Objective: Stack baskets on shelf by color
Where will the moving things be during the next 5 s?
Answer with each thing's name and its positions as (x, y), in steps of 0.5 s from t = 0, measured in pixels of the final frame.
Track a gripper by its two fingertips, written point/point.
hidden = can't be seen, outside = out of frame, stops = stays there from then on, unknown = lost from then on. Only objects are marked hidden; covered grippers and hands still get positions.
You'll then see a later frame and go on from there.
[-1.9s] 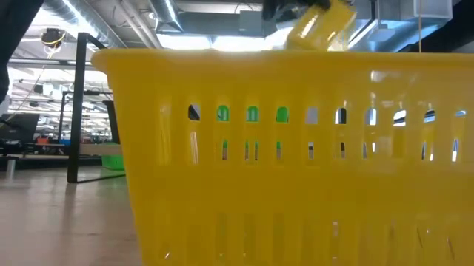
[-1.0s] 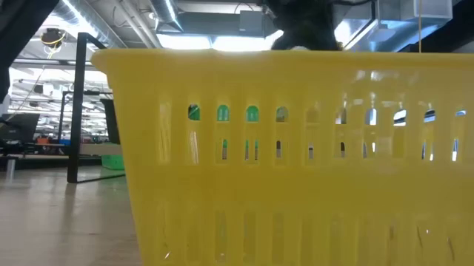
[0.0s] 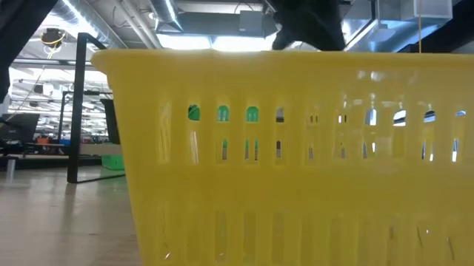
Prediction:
small yellow basket: (326, 118) (326, 118) (326, 118) (326, 118) (329, 119) (334, 120) (339, 121) stops
robot's left gripper: (338, 53)/(343, 47) (277, 70)/(277, 70) (274, 110)/(274, 110) (279, 120)/(279, 120) (282, 125)/(282, 125) (291, 123)/(291, 123) (240, 107)/(240, 107) (237, 118)/(237, 118) (241, 133)/(242, 133) (252, 131)/(252, 131) (195, 86)/(195, 86)

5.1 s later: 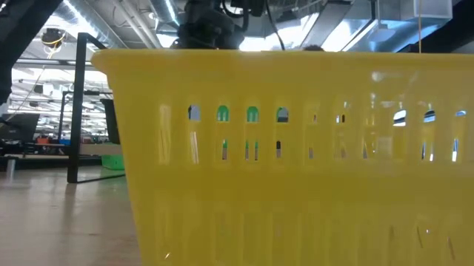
small black basket: (148, 122) (153, 122) (158, 122) (167, 122) stops
robot's left gripper: (188, 85)/(188, 85) (148, 117)/(148, 117) (170, 133)/(170, 133) (169, 124)/(169, 124) (191, 63)/(191, 63) (182, 37)/(182, 37) stops
robot's right gripper: outside outside outside outside outside (357, 27)/(358, 31) (369, 80)/(373, 83) (368, 130)/(373, 132) (365, 147)/(370, 148) (366, 158)/(370, 159) (364, 170)/(366, 170)

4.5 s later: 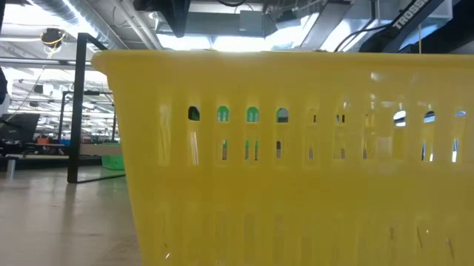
small black basket: hidden hidden hidden hidden (331, 55) (320, 28) (316, 11) (301, 2) (289, 9) (281, 15) (281, 15)
robot's left gripper: (182, 37)/(182, 37) (182, 37)/(182, 37) (182, 37)/(182, 37) (183, 39)/(183, 39) (191, 45)/(196, 42) (245, 13)/(250, 9) outside outside outside outside (255, 5)/(260, 3)
robot's right gripper: (366, 158)/(370, 159) (364, 170)/(366, 170) (366, 146)/(366, 146) (351, 99)/(351, 99) (324, 56)/(324, 56) (312, 30)/(312, 30) (310, 19)/(310, 19) (311, 18)/(311, 18) (309, 27)/(309, 27) (304, 33)/(304, 33) (304, 33)/(304, 33)

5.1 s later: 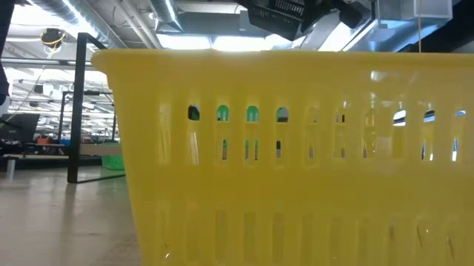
small black basket: (281, 15) (279, 15) (276, 16) (268, 14) (253, 8) (222, 17) (193, 29) (174, 50) (168, 56) (170, 61) (170, 72)
robot's left gripper: (254, 6)/(258, 5) (255, 5)/(255, 5) (253, 9)/(253, 9) (248, 15)/(248, 15) (242, 7)/(242, 7) (220, 16)/(220, 16) (193, 17)/(193, 17) (186, 45)/(186, 45) (178, 57)/(178, 57) (183, 59)/(183, 59) (179, 71)/(179, 70)
robot's right gripper: (304, 33)/(304, 33) (297, 32)/(297, 32) (296, 34)/(292, 30) (293, 22)/(288, 16) (301, 5)/outside outside outside outside outside outside outside

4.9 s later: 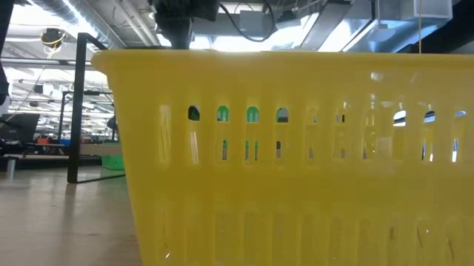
robot's left gripper: (182, 66)/(182, 65) (174, 76)/(173, 74) (183, 35)/(183, 32) outside outside outside stops

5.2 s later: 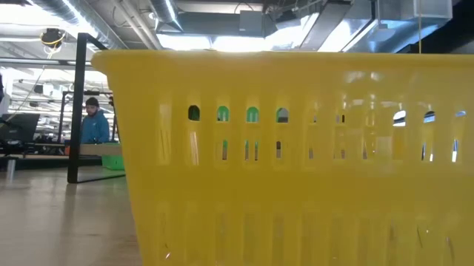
small green basket: (240, 122) (240, 122) (240, 122) (240, 122) (251, 122) (256, 122) stops
small green basket: hidden hidden (262, 50) (258, 91) (257, 112) stops
robot's left gripper: outside outside outside outside outside outside (165, 2)/outside outside outside outside outside
robot's right gripper: outside outside (264, 50)/(264, 50) (250, 92)/(250, 92) (250, 99)/(249, 100) (252, 71)/(249, 75) (302, 36)/(294, 43) (374, 34)/(358, 45) (378, 48)/(359, 60) (353, 39)/(337, 53) (342, 72)/(324, 88)

